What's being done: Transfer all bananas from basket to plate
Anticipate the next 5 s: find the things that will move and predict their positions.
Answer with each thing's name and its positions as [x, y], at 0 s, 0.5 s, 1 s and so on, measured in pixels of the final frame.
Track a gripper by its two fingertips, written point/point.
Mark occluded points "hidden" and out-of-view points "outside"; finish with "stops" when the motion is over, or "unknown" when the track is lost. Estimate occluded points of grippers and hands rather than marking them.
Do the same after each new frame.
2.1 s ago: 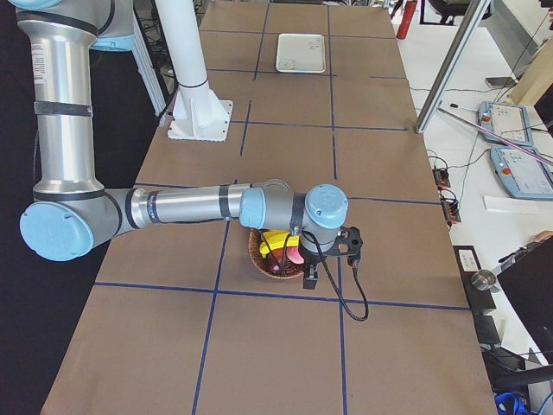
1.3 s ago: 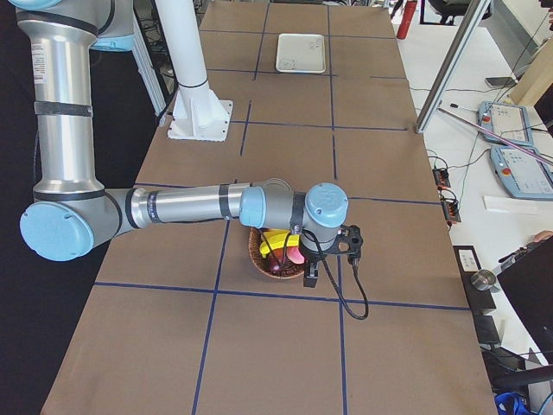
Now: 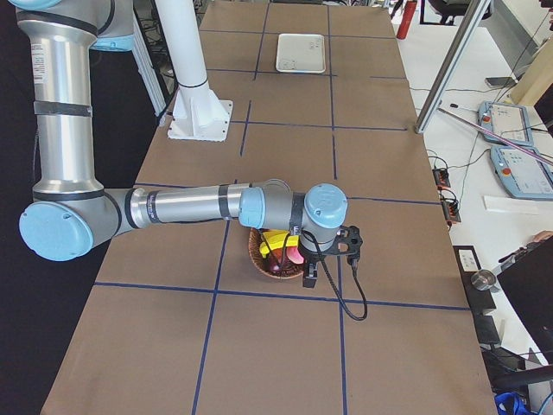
robot's right gripper: [308, 249]/[306, 280] [307, 250]/[306, 281] [307, 250]/[306, 281] [307, 250]/[306, 281] [308, 248]/[307, 278] [309, 223]/[313, 251] [289, 223]/[294, 250] [278, 218]/[283, 243] [271, 226]/[276, 250] [269, 234]/[274, 256] [270, 239]/[274, 256]

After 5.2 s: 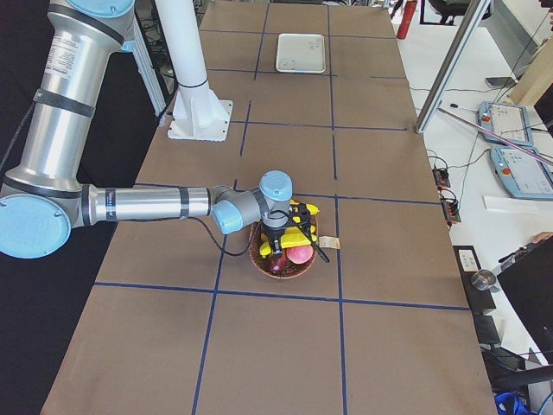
yellow banana: [287, 241] [287, 242] [287, 242] [287, 242] [300, 229] [315, 214] [324, 185] [326, 133] [322, 97] [313, 81] [303, 65]
robot's left gripper: outside outside outside outside outside outside outside [330, 13]/[331, 15] [332, 31]/[338, 29] [331, 43]/[340, 35] [324, 52]/[335, 41]
robot's right gripper: [271, 239]/[274, 255] [272, 238]/[275, 254] [271, 238]/[274, 253] [271, 242]/[273, 251] [281, 242]/[283, 252] [298, 215]/[300, 226] [320, 167]/[322, 177] [316, 123]/[316, 131] [308, 95]/[308, 103] [300, 77]/[299, 85] [285, 63]/[285, 71]

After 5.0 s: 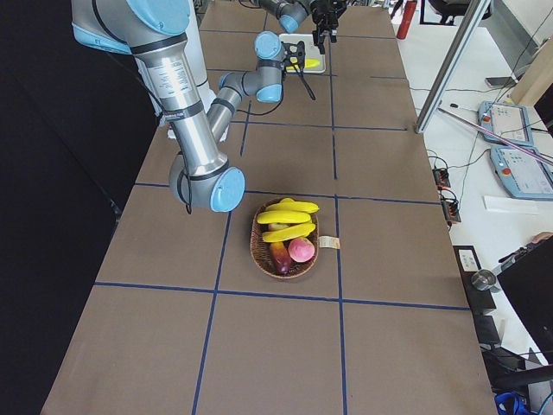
yellow banana: [302, 64] [302, 63] [301, 62] [301, 60] [300, 59] [303, 58] [309, 59] [311, 55] [308, 48] [306, 40] [305, 38]
robot's left gripper: [323, 53]/[334, 42] [310, 64]/[319, 52] [308, 67]/[313, 56] [303, 70]/[306, 61] [301, 67]/[302, 63] [300, 65]/[301, 61] [309, 66]/[310, 63] [320, 53]/[322, 53] [314, 37]/[317, 38] [311, 35]/[313, 37] [309, 36]/[311, 38]
robot's right gripper: [284, 62]/[285, 71] [283, 60]/[283, 69] [283, 60]/[284, 68] [284, 60]/[284, 68] [284, 60]/[284, 69] [283, 50]/[284, 74] [287, 48]/[288, 72] [305, 66]/[304, 90] [314, 90]/[313, 112] stops

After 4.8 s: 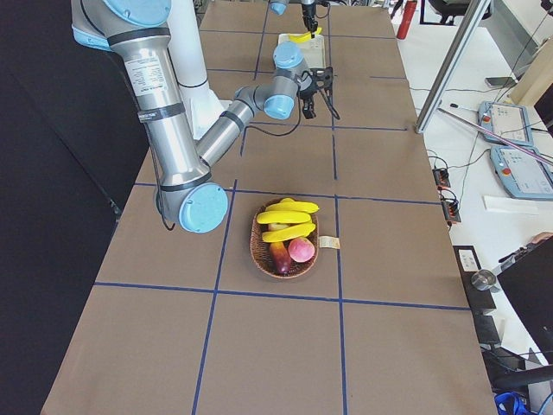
robot's left gripper: [309, 36]/[312, 38] [308, 34]/[313, 38] [311, 30]/[318, 35] [314, 29]/[320, 33] stops
robot's right gripper: [314, 93]/[313, 115] [314, 93]/[313, 115] [314, 105]/[313, 127] [293, 142]/[295, 163] [284, 169]/[284, 193] [280, 188]/[280, 212] [279, 194]/[278, 219] [279, 196]/[277, 221] [274, 201]/[273, 225] [270, 205]/[269, 226] [269, 213]/[269, 223]

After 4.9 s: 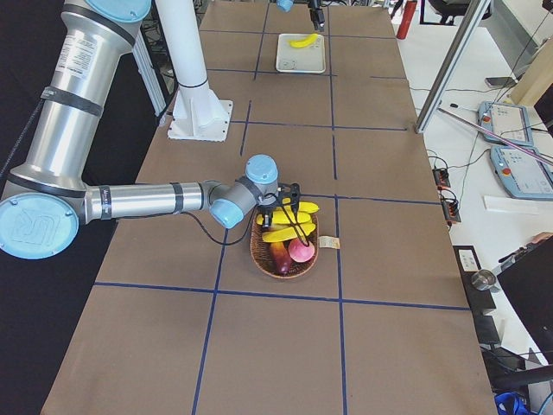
yellow banana: [283, 217] [291, 207] [301, 182] [312, 146] [321, 112] [314, 101] [307, 90] [301, 80] stops
robot's left gripper: [316, 30]/[321, 32] [316, 30]/[321, 31] [316, 30]/[321, 31] [322, 34]/[328, 34] [327, 47]/[335, 44] [324, 58]/[334, 50] [315, 67]/[325, 58] [301, 80]/[310, 70] [293, 89]/[301, 79] [295, 89]/[299, 85] [297, 89]/[300, 85]
robot's right gripper: [269, 212]/[269, 224] [275, 207]/[274, 217] [282, 183]/[281, 195] [302, 148]/[302, 157] [304, 108]/[304, 117] [295, 87]/[295, 96] [285, 79]/[286, 88] [282, 76]/[283, 86] [282, 75]/[283, 84] [282, 72]/[282, 83] [280, 64]/[281, 86]

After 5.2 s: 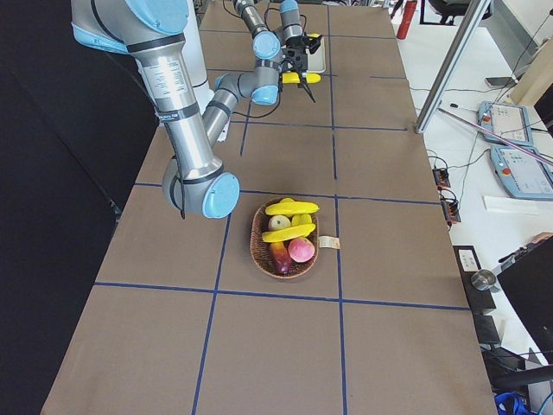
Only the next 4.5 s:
yellow banana: [302, 78] [315, 62] [307, 47] [303, 45] stops
robot's left gripper: [302, 87]/[305, 84] [319, 71]/[322, 70] [310, 54]/[312, 54] [302, 45]/[304, 47] [302, 45]/[303, 48] [301, 41]/[303, 47] [308, 27]/[312, 29] [317, 23]/[321, 23] [321, 25]/[325, 25] [322, 26]/[326, 26]
robot's right gripper: [279, 63]/[280, 86] [272, 67]/[273, 90] [277, 78]/[277, 101] [280, 84]/[280, 107] [281, 85]/[280, 108] [281, 87]/[280, 109] [285, 109]/[283, 131] [279, 149]/[279, 171] [274, 185]/[275, 209] [273, 195]/[274, 219]

